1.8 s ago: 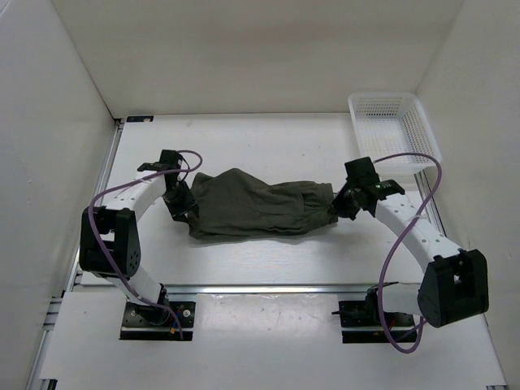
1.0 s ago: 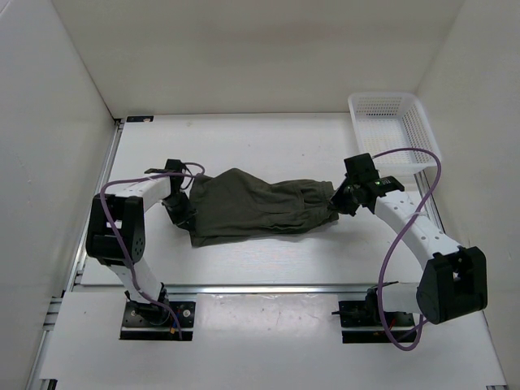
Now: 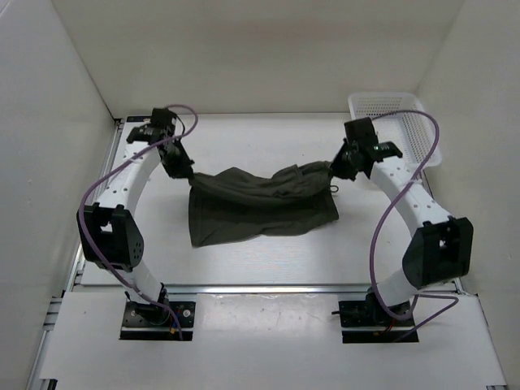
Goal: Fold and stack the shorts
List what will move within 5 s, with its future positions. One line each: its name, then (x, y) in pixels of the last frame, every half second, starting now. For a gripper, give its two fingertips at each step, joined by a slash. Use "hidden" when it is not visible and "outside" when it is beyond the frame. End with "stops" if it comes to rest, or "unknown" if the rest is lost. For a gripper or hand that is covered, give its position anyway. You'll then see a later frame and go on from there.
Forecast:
olive green shorts: (258, 204) (262, 181) (265, 191) (270, 194) (269, 194) (268, 193) (267, 194) (265, 194) (263, 195) stops
robot's left gripper: (191, 176)/(191, 176) (191, 130)/(191, 130) (202, 173)/(202, 173) (194, 241)/(217, 229) (200, 242)/(219, 232) (208, 230)/(208, 230) (203, 228)/(203, 228) (202, 228)/(202, 228) (200, 227)/(200, 227) (185, 232)/(203, 221) (184, 202)/(203, 191)
robot's right gripper: (331, 173)/(331, 173) (327, 145)/(327, 145) (333, 160)/(333, 160) (339, 177)/(351, 185) (341, 186)/(353, 193) (340, 187)/(340, 187) (335, 182)/(351, 191) (338, 192)/(338, 192) (340, 196)/(340, 196) (329, 196)/(347, 207) (322, 200)/(338, 211)

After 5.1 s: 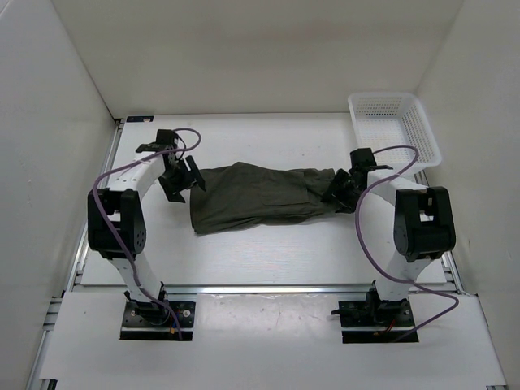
olive green shorts: (261, 196) (260, 196) (267, 195) (274, 194) (259, 198) (254, 201) stops
robot's left gripper: (185, 201)/(204, 190) (203, 198)/(203, 198) (213, 206)/(213, 206) (221, 200)/(221, 200) (222, 200)/(222, 200) (214, 202)/(222, 197) (201, 170)/(205, 168) (239, 178)/(246, 175) (228, 185)/(233, 183) (226, 196)/(226, 196) (218, 194)/(224, 192)
robot's right gripper: (323, 201)/(336, 210) (337, 200)/(338, 200) (352, 188)/(353, 188) (325, 163)/(326, 163) (261, 170)/(261, 169) (233, 185)/(246, 179) (270, 174)/(271, 174) (270, 202)/(270, 202) (276, 201)/(276, 201) (271, 174)/(271, 174) (277, 171)/(288, 172)

